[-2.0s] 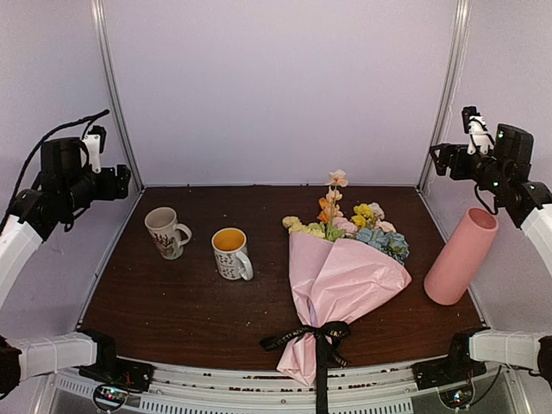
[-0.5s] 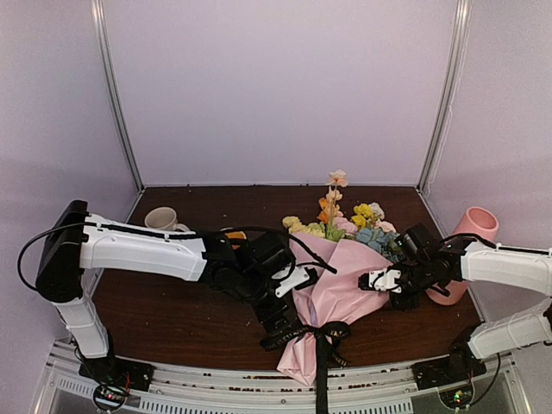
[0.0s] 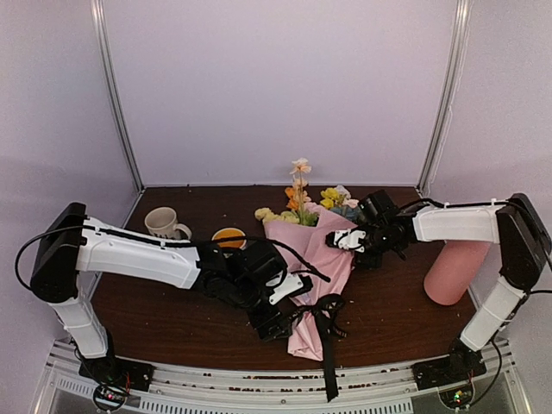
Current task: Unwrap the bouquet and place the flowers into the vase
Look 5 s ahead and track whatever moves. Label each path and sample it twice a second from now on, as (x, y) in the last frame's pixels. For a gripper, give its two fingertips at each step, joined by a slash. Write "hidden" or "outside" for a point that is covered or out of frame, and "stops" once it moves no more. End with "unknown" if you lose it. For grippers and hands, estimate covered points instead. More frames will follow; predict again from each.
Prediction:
bunch of colourful flowers: (312, 220) (308, 217) (308, 217) (306, 216) (302, 213) stops
pink and purple wrapping paper: (312, 268) (308, 262) (309, 262) (301, 261) (298, 257) stops
black ribbon: (321, 323) (309, 317) (307, 317) (308, 315) (305, 308) (304, 305) stops
robot's left gripper: (276, 305)/(290, 334) (267, 287)/(283, 317) (284, 269)/(295, 301) (285, 282)/(293, 310) (266, 224)/(287, 248) (289, 198)/(314, 213) (280, 245)/(290, 262) (294, 277)/(296, 296) (310, 295)/(307, 308) (305, 299)/(304, 302) (305, 277)/(305, 277)
robot's right gripper: (352, 265)/(355, 244) (353, 242)/(361, 216) (370, 291)/(375, 266) (341, 276)/(346, 260) (335, 247)/(342, 228) (360, 259)/(369, 240) (345, 272)/(350, 260) (336, 281)/(339, 271) (339, 280)/(342, 270) stops

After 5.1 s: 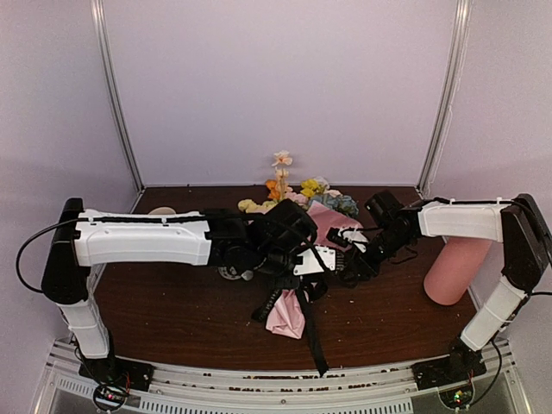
black ribbon: (299, 304) (295, 302) (292, 296) (290, 290) (282, 296) (275, 302) (270, 306) (270, 306) (271, 305) (273, 300) (274, 298)
robot's left gripper: (304, 267)/(304, 267) (298, 249)/(298, 249) (290, 214)/(290, 214) (279, 186)/(279, 186) (267, 166)/(267, 166) (195, 241)/(198, 245) (166, 260)/(196, 275) (167, 263)/(196, 273) (165, 264)/(194, 274) (166, 265)/(195, 275) (180, 269)/(208, 282)
robot's right gripper: (342, 279)/(345, 270) (341, 281)/(344, 272) (341, 281)/(344, 272) (341, 281)/(344, 272) (341, 281)/(344, 271) (327, 278)/(328, 264) (287, 288)/(286, 274) (286, 294)/(285, 282) (278, 291)/(278, 284) (294, 273)/(294, 272) (334, 296)/(337, 285)

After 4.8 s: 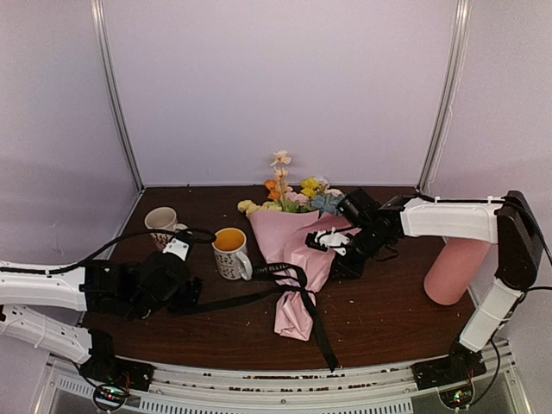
black ribbon: (274, 298) (274, 298) (274, 298) (275, 296) (277, 292) (286, 284) (291, 283) (279, 305) (279, 310) stops
robot's left gripper: (174, 267)/(202, 279) (189, 274)/(216, 289) (211, 294)/(226, 307) (217, 304)/(217, 304) (219, 306)/(219, 306) (221, 305)/(221, 305) (223, 305)/(223, 305) (220, 281)/(220, 281) (229, 281)/(239, 291) (237, 291)/(248, 305) (294, 351)/(297, 378)
robot's right gripper: (330, 278)/(333, 269) (328, 320)/(330, 304) (316, 335)/(317, 321) (325, 329)/(325, 327) (324, 293)/(324, 293) (326, 238)/(326, 237) (346, 222)/(346, 221) (342, 358)/(329, 345) (306, 273)/(305, 262) (310, 301)/(308, 288) (343, 276)/(344, 264)

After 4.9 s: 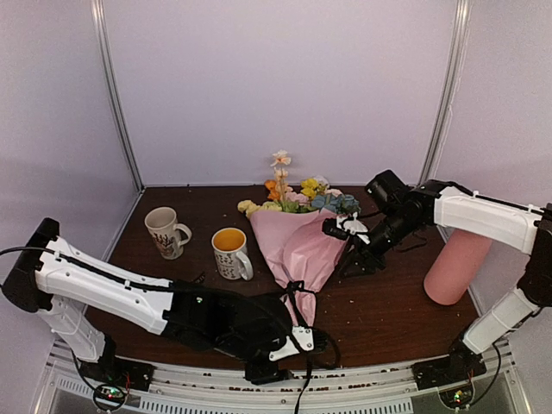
black ribbon: (279, 310) (279, 310) (273, 313) (259, 297) (251, 286) (252, 286) (257, 286) stops
robot's left gripper: (289, 348)/(292, 376) (300, 365)/(315, 384) (299, 370)/(299, 370) (231, 219)/(241, 227) (222, 252)/(234, 264) (236, 275)/(246, 286) (240, 284)/(249, 295) (262, 292)/(269, 302) (257, 286)/(265, 296) (245, 283)/(254, 294) (247, 284)/(257, 297)
robot's right gripper: (340, 277)/(340, 265) (351, 264)/(354, 251) (355, 259)/(358, 246) (338, 273)/(340, 263) (310, 289)/(311, 279) (308, 295)/(308, 287) (319, 288)/(319, 287) (342, 290)/(344, 284) (314, 285)/(315, 272) (313, 285)/(314, 272) (313, 277)/(313, 277)

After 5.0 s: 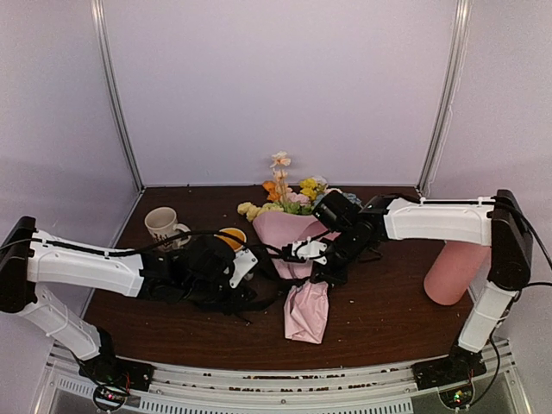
black ribbon: (257, 287) (271, 291) (279, 292) (279, 284) (282, 276) (295, 278) (306, 295) (305, 307) (304, 309) (305, 309) (308, 306)
robot's left gripper: (246, 283)/(256, 295) (269, 282)/(280, 299) (293, 273)/(300, 288) (294, 264)/(294, 264) (302, 229)/(302, 229) (356, 222)/(357, 223) (408, 242)/(417, 262) (320, 202)/(337, 232) (249, 219)/(271, 236) (239, 218)/(262, 233) (254, 217)/(275, 232)
robot's right gripper: (313, 280)/(313, 280) (339, 263)/(339, 263) (357, 274)/(358, 274) (356, 274)/(357, 273) (354, 277)/(356, 271) (378, 259)/(381, 242) (417, 250)/(424, 237) (389, 273)/(392, 253) (338, 326)/(333, 304) (326, 315)/(324, 310) (357, 298)/(357, 297)

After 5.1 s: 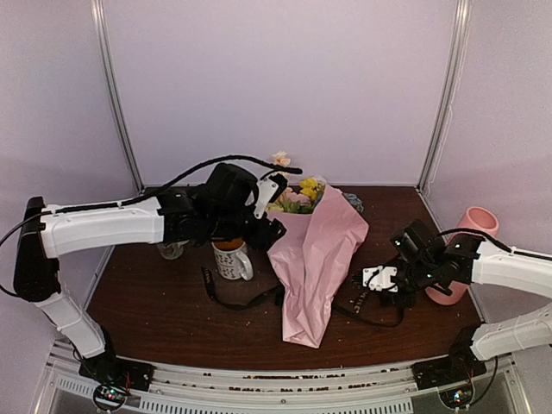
pink and purple wrapping paper: (312, 256) (313, 261) (314, 266) (319, 272) (331, 278) (331, 278) (331, 278) (331, 278) (331, 278) (333, 283) (333, 284)
black ribbon: (309, 304) (313, 305) (318, 305) stops
robot's left gripper: (265, 218)/(283, 231) (278, 239)/(282, 243) (303, 279)/(305, 281) (350, 293)/(352, 298) (329, 273)/(338, 289) (292, 268)/(313, 300) (300, 303)/(312, 333) (305, 303)/(314, 325) (302, 305)/(302, 305) (259, 303)/(270, 317) (239, 293)/(261, 314)
robot's right gripper: (377, 293)/(377, 293) (383, 286)/(388, 262) (366, 265)/(369, 242) (378, 240)/(382, 221) (366, 259)/(370, 245) (353, 281)/(356, 270) (354, 285)/(357, 274) stops

